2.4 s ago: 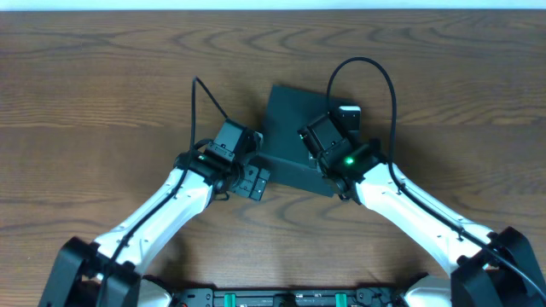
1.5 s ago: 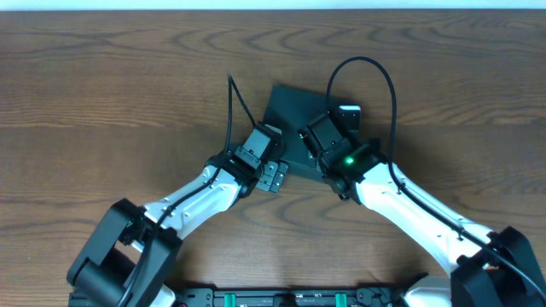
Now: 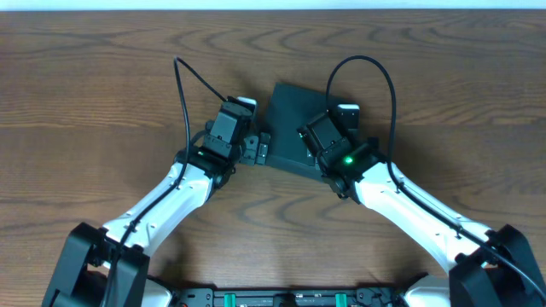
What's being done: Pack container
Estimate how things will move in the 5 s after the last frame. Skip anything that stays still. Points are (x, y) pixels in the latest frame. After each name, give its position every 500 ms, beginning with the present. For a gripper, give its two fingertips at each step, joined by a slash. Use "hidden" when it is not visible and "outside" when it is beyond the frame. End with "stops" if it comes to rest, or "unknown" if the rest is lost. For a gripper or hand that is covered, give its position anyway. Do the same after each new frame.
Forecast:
dark green box: (305, 132) (305, 132) (305, 132) (305, 132) (300, 131) (291, 128) (279, 127) (268, 131) (265, 135) stops
robot's left gripper: (227, 130)/(264, 139) (227, 129)/(265, 136) (194, 121)/(233, 122) (200, 134)/(237, 135) (206, 141)/(242, 141) (203, 144)/(239, 144) (199, 152)/(235, 150) (181, 152)/(218, 148) (181, 135)/(218, 132) (176, 131)/(213, 127) (178, 144)/(214, 136)
robot's right gripper: (323, 143)/(366, 146) (325, 142)/(369, 145) (374, 133)/(415, 151) (367, 128)/(404, 146) (356, 121)/(393, 137) (340, 116)/(378, 128) (327, 114)/(366, 124) (311, 121)/(350, 130) (314, 130)/(353, 140) (311, 148)/(350, 155) (315, 140)/(354, 149)

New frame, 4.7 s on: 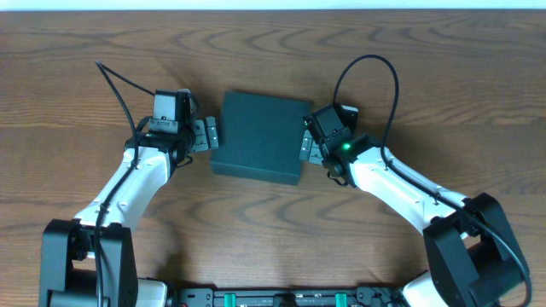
robot's left gripper: (176, 136)/(213, 130) (179, 150)/(214, 141) (177, 149)/(213, 141) (167, 146)/(206, 138) (141, 173)/(187, 168) (130, 196)/(177, 189) (131, 227)/(178, 218) stops
robot's right gripper: (312, 145)/(351, 153) (317, 137)/(356, 146) (317, 139)/(356, 147) (332, 132)/(375, 142) (377, 162)/(425, 174) (402, 202)/(447, 209) (401, 220)/(448, 228) (396, 212)/(445, 213) (381, 220)/(426, 215) (375, 228)/(419, 222) (375, 228)/(419, 222)

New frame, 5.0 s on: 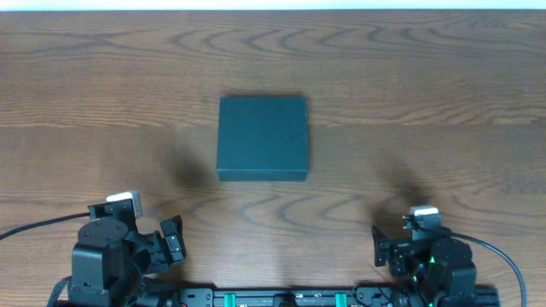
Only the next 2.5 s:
robot's left gripper: (132, 228)/(178, 219) (132, 194)/(181, 197) (144, 224)/(189, 230) (150, 230)/(192, 237) stops

